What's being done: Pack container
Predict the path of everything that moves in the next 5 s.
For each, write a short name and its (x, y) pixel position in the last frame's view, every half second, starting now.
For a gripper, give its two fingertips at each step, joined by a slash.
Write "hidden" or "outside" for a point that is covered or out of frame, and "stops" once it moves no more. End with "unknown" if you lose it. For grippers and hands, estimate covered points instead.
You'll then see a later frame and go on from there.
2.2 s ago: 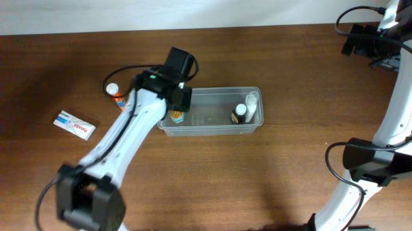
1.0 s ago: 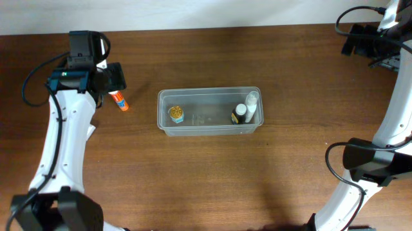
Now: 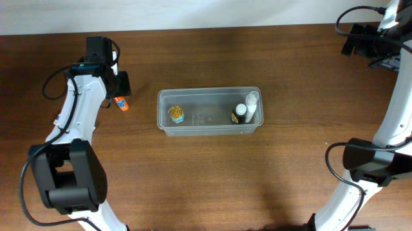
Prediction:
orange tube with white cap: (118, 98) (118, 98) (121, 92) (137, 85) (172, 88) (194, 96) (192, 106) (186, 110) (182, 105) (184, 101) (186, 99)
small jar with gold lid: (176, 114) (176, 114) (176, 114) (176, 114) (176, 114) (176, 114) (176, 114) (174, 113) (171, 109) stops
robot's left gripper: (109, 91)/(125, 89) (114, 90)/(121, 89) (113, 91)/(120, 90) (136, 73)/(145, 73) (172, 78)/(180, 80) (193, 88)/(201, 91) (193, 102)/(200, 105) (187, 104)/(193, 106) (178, 95)/(185, 97) (184, 91)/(191, 93) (185, 92)/(191, 94)

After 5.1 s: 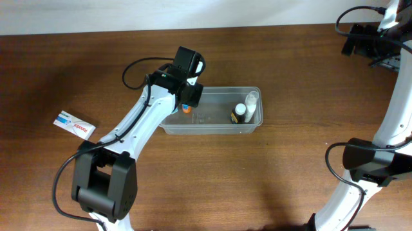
robot's left gripper: (185, 92)/(192, 94) (179, 89)/(186, 91) (173, 87)/(188, 92) (171, 86)/(190, 91) (155, 75)/(183, 80) (59, 113)/(89, 91) (62, 135)/(81, 109) (72, 143)/(91, 119) (51, 127)/(72, 102) (61, 141)/(81, 118) (60, 136)/(79, 114)

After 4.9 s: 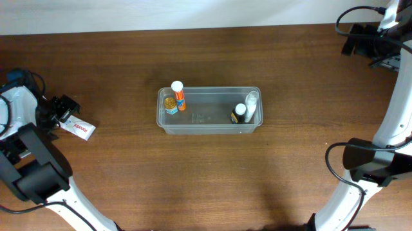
white Panadol box: (75, 126) (75, 126) (77, 126) (81, 105) (115, 74) (173, 72) (196, 86) (199, 99) (201, 101) (203, 100) (205, 105)
robot's left gripper: (60, 136)/(79, 114) (68, 137)/(87, 117) (76, 130)/(84, 121) (78, 114)/(87, 105) (113, 68)/(125, 65) (176, 70)/(187, 76) (198, 90)/(207, 100) (197, 97)/(204, 109) (201, 93)/(205, 107) (204, 91)/(207, 103) (206, 100)/(208, 111)

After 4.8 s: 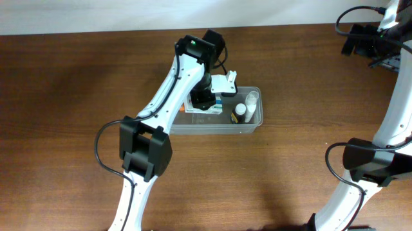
white Panadol box: (203, 105) (206, 105) (209, 107) (207, 112) stops
robot's left gripper: (205, 98)/(207, 110) (208, 99)/(211, 111) (211, 99)/(213, 110) (211, 102)/(214, 118) (211, 104)/(214, 120) (215, 85)/(219, 113) (162, 41)/(192, 72) (78, 83)/(131, 96) (84, 92)/(135, 105) (79, 90)/(128, 95) (92, 129)/(134, 131)

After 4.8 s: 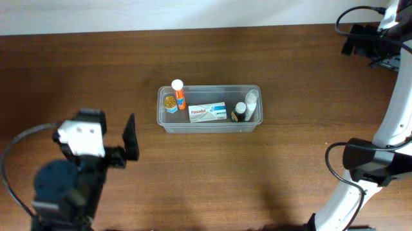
robot's left gripper: (87, 114)/(132, 118) (96, 138)/(135, 140) (101, 142)/(138, 144) (105, 146)/(140, 147) stops
robot's right gripper: (343, 49)/(378, 61) (343, 49)/(378, 61) (343, 49)/(378, 61) (343, 49)/(378, 61) (343, 49)/(378, 61) (343, 49)/(378, 61) (343, 47)/(379, 59) (327, 64)/(374, 69) (324, 146)/(370, 146) (335, 139)/(383, 137) (309, 121)/(351, 116)

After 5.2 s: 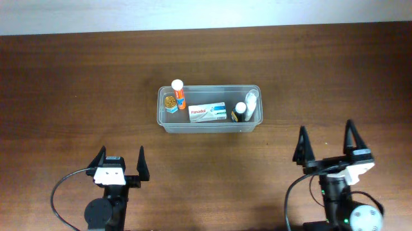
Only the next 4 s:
robot's right gripper: (302, 127)/(342, 121) (294, 134)/(330, 129) (291, 139)/(324, 138) stops

